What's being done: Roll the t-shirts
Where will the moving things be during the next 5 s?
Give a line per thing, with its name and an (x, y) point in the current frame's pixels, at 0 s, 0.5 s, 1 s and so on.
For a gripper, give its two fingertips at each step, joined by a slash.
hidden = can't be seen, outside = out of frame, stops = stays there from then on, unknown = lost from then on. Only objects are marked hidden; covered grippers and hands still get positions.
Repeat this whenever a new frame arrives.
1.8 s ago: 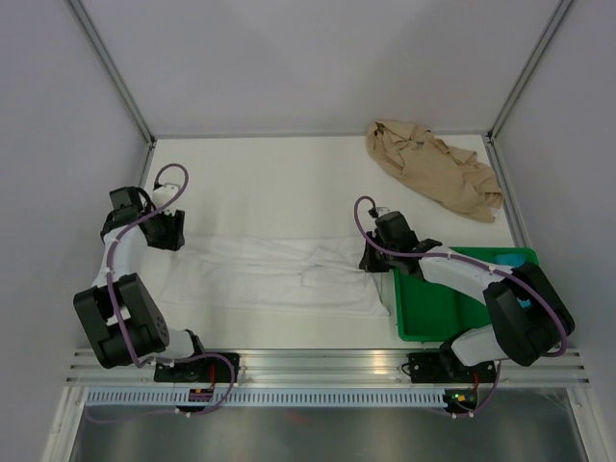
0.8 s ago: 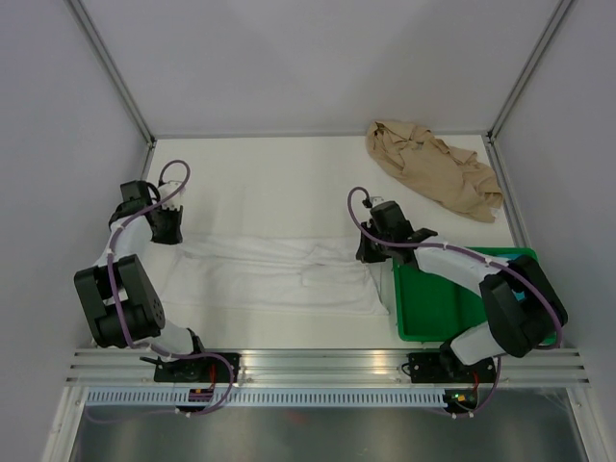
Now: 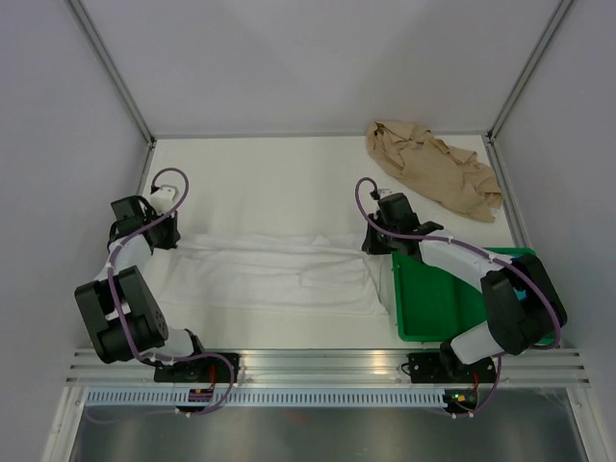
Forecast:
robot's left gripper: (180, 236)/(180, 236) (176, 249)/(181, 250) (185, 233)/(196, 237) (178, 225)/(189, 236) (179, 243)/(185, 256) (183, 254)/(183, 254) (183, 233)/(183, 233) (178, 204)/(178, 204) (177, 224)/(177, 224) (182, 244)/(182, 244) (180, 241)/(180, 241)
robot's right gripper: (363, 247)/(363, 247) (360, 259)/(360, 259) (359, 258)/(359, 258) (359, 258)/(359, 258) (359, 258)/(359, 258) (360, 260)/(360, 260) (357, 240)/(357, 240) (360, 215)/(360, 215) (363, 245)/(363, 245) (363, 258)/(363, 258) (363, 261)/(363, 261)

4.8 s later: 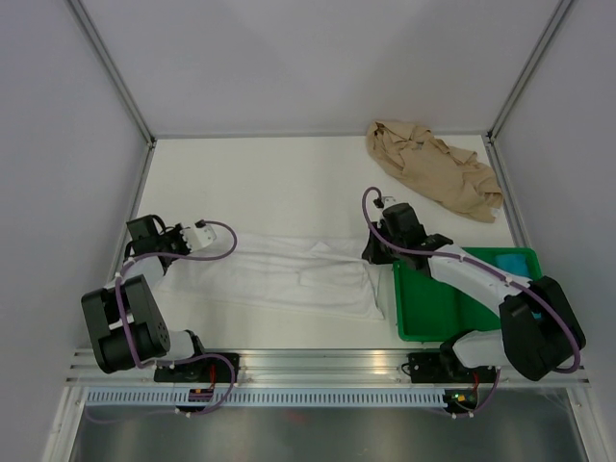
robot's left gripper: (180, 240)/(180, 240) (175, 239)/(180, 252) (173, 234)/(176, 240) (187, 237)/(187, 237) (186, 248)/(186, 248) (189, 226)/(199, 235) (295, 238)/(301, 252) (314, 246)/(320, 256) (321, 254)/(321, 254) (315, 250)/(315, 250) (315, 251)/(315, 252)

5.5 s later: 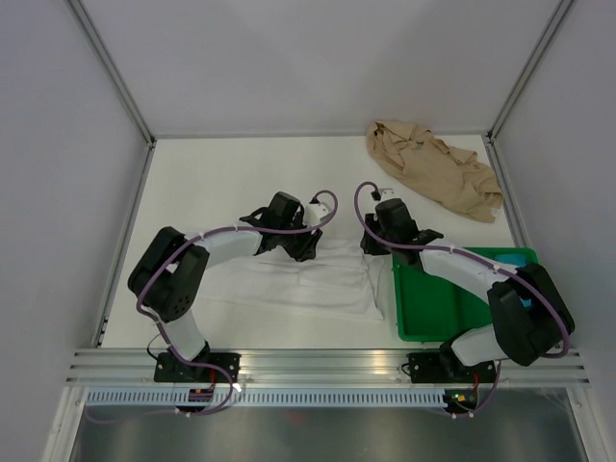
white t-shirt: (271, 274) (271, 274) (271, 274) (271, 273) (271, 268) (271, 258) (270, 249) (266, 242) (263, 236) (267, 228) (274, 220)
robot's left gripper: (310, 250)/(315, 256) (312, 247)/(316, 251) (312, 255)/(315, 258) (311, 245)/(317, 252) (281, 228)/(288, 233) (223, 215)/(232, 218) (213, 220)/(223, 223) (193, 228)/(204, 231) (192, 239)/(203, 242) (199, 241)/(209, 244) (203, 243)/(213, 245)
robot's right gripper: (362, 244)/(367, 243) (352, 246)/(352, 246) (358, 257)/(358, 257) (360, 239)/(360, 239) (360, 288)/(360, 288) (361, 283)/(361, 283) (353, 207)/(353, 207) (353, 195)/(364, 195) (355, 209)/(364, 211) (349, 173)/(349, 173) (348, 171)/(358, 176)

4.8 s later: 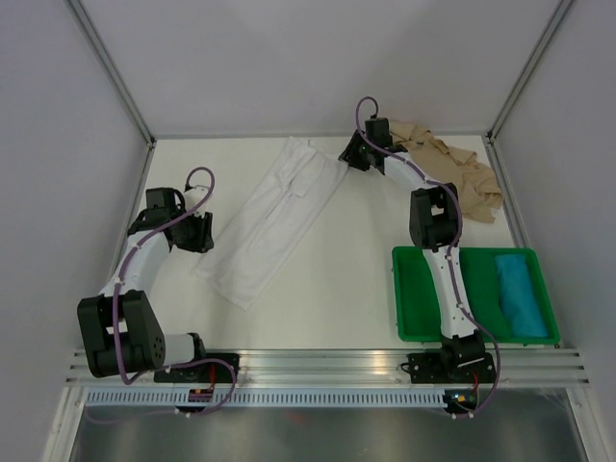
white t-shirt: (274, 220) (274, 220) (274, 220) (274, 220) (290, 225) (302, 235) stops
robot's left gripper: (203, 242)/(213, 245) (199, 242)/(209, 245) (186, 250)/(197, 251) (186, 250)/(197, 252) (192, 252)/(203, 254) (204, 251)/(215, 254) (240, 252)/(247, 266) (261, 313)/(254, 334) (266, 307)/(259, 323) (264, 312)/(259, 320) (264, 315)/(264, 315)
robot's right gripper: (341, 159)/(350, 163) (303, 224)/(315, 221) (243, 305)/(247, 291) (249, 303)/(249, 303) (301, 315)/(301, 315) (324, 324)/(326, 320) (313, 309)/(320, 290) (331, 334)/(329, 313) (330, 335)/(325, 318) (328, 331)/(326, 324) (327, 319)/(327, 319)

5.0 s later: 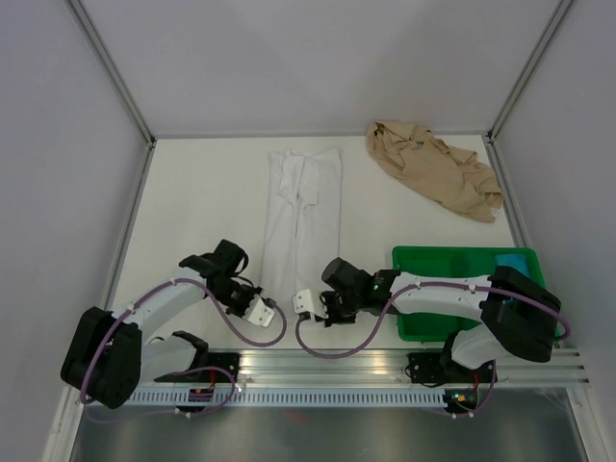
robot's left gripper: (264, 314)/(264, 314) (269, 302)/(269, 302) (268, 286)/(268, 286) (269, 279)/(269, 279) (268, 276)/(268, 276) stops
robot's right gripper: (327, 319)/(327, 319) (329, 304)/(329, 304) (335, 288)/(335, 288) (328, 278)/(331, 273) (328, 287)/(336, 277) (324, 283)/(324, 283) (317, 273)/(319, 272) (321, 263)/(329, 259) (324, 294)/(330, 290) (324, 291)/(324, 291) (328, 304)/(328, 304)

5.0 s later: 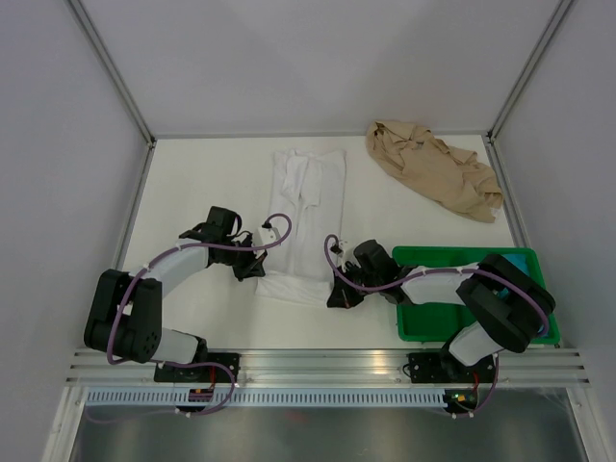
robot's left gripper: (264, 274)/(264, 274) (264, 276)/(264, 276) (264, 276)/(264, 276) (258, 270)/(260, 275) (260, 246)/(263, 261) (264, 287)/(259, 305) (262, 289)/(258, 302) (259, 295)/(259, 295) (263, 286)/(263, 286) stops
robot's right gripper: (328, 304)/(328, 304) (336, 301)/(337, 300) (321, 289)/(321, 289) (322, 290)/(322, 290) (323, 278)/(325, 277) (327, 283)/(332, 272) (324, 305)/(327, 294) (320, 304)/(323, 293) (321, 310)/(322, 298) (319, 309)/(320, 297) (321, 300)/(321, 300)

